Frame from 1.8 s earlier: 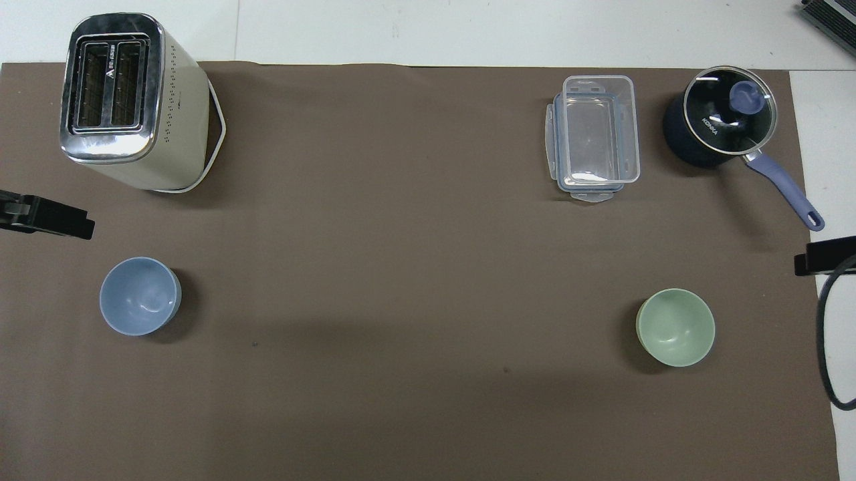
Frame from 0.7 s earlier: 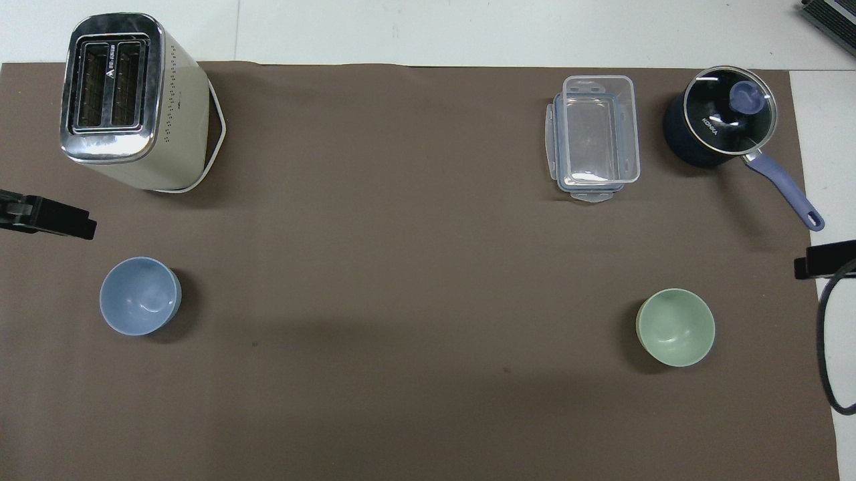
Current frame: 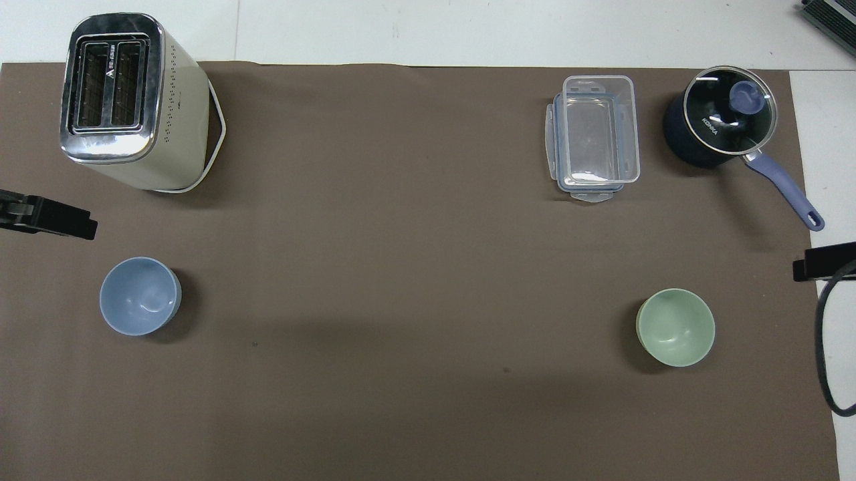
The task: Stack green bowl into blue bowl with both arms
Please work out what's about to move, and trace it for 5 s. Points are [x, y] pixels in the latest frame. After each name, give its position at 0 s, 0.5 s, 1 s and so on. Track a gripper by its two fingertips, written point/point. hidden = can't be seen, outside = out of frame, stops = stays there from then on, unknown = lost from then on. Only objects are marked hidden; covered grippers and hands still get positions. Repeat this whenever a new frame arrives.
robot's left gripper: [87, 228]/[10, 219] [87, 228]/[10, 219] [90, 228]/[13, 218] [91, 233]/[15, 224] [58, 235]/outside [59, 250]/outside [85, 273]/[32, 267] [122, 299]/[76, 295] [120, 306]/[104, 305] [114, 306]/[112, 306] [110, 298]/[108, 297]

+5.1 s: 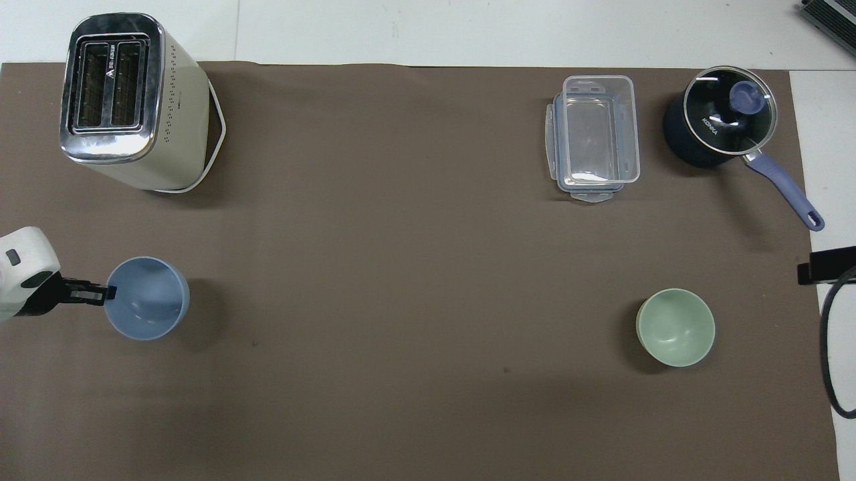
blue bowl: [147, 298] [193, 281] [308, 259] [384, 283] [418, 300] stops
robot's left gripper: [109, 292]/[107, 292] [156, 274]/[154, 273] [273, 253]/[271, 253] [368, 278]/[366, 278] [386, 303]/[383, 303] [401, 294]/[360, 296] [309, 248]/[248, 250] [190, 203]/[118, 201] [107, 201]/[31, 197] [95, 192]/[17, 188] [98, 203]/[20, 198]

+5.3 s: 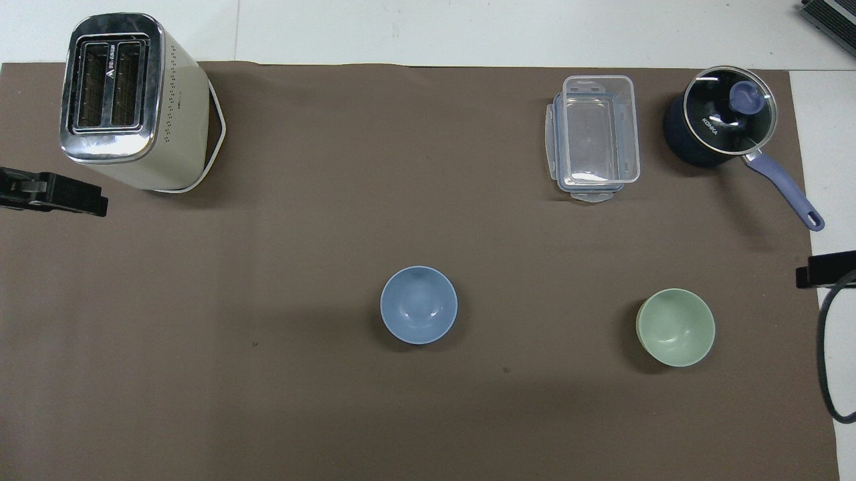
green bowl: [675, 327] [675, 327] [675, 327] [675, 327] [675, 327] [675, 327] [675, 327] [675, 327] [670, 324] [659, 303] [606, 279]
robot's right gripper: outside/[814, 280] outside/[814, 280] outside/[814, 280] outside/[814, 280] outside/[815, 280] outside/[783, 280] [749, 289]/[694, 290] [728, 311]/[680, 314] [708, 315]/[691, 317] [709, 304]/[707, 305] [666, 261]/[664, 262]

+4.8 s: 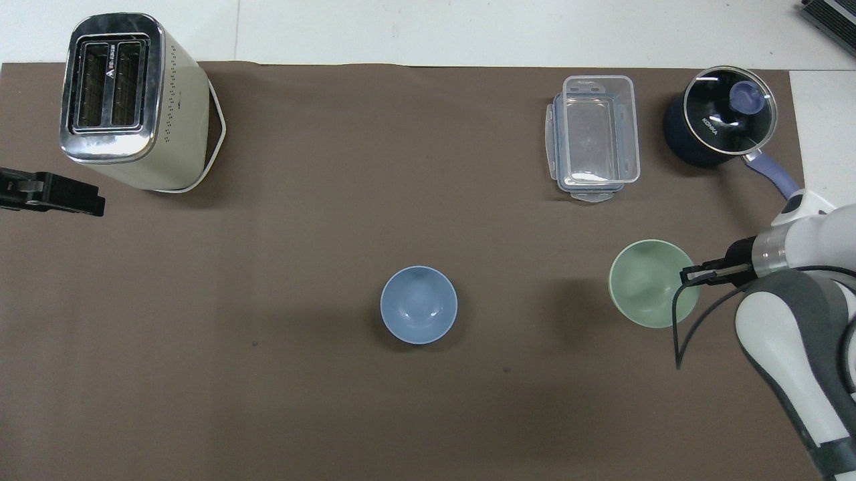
green bowl: [653, 283] [551, 274] [456, 280] [419, 291] [411, 305] [416, 306] stops
robot's right gripper: [696, 279]/[693, 279] [608, 260]/[605, 260] [480, 283]/[478, 283] [465, 292]/[462, 292] [458, 306]/[455, 306] [461, 307]/[458, 307] [474, 303]/[446, 303] [559, 246]/[504, 245] [647, 228]/[579, 219] [722, 237]/[644, 221] outside/[790, 223]

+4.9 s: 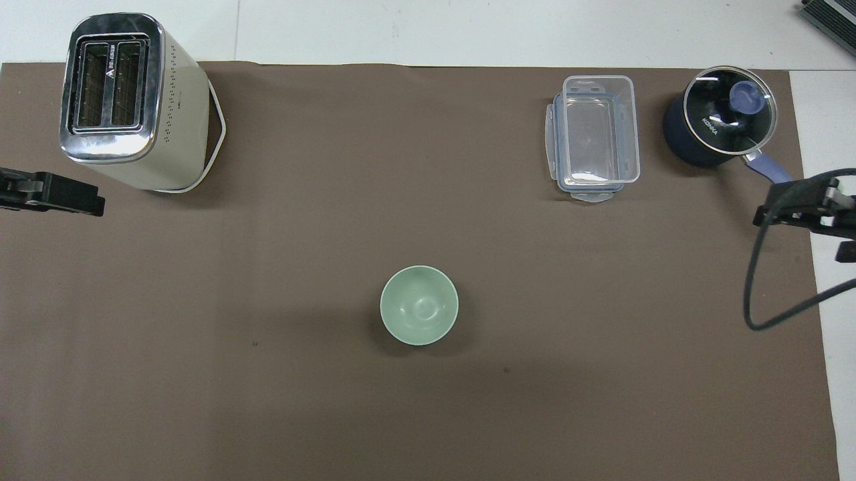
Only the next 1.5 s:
robot's right gripper: [848, 251]/[769, 218] outside/[797, 256] outside/[794, 264] outside/[790, 264]

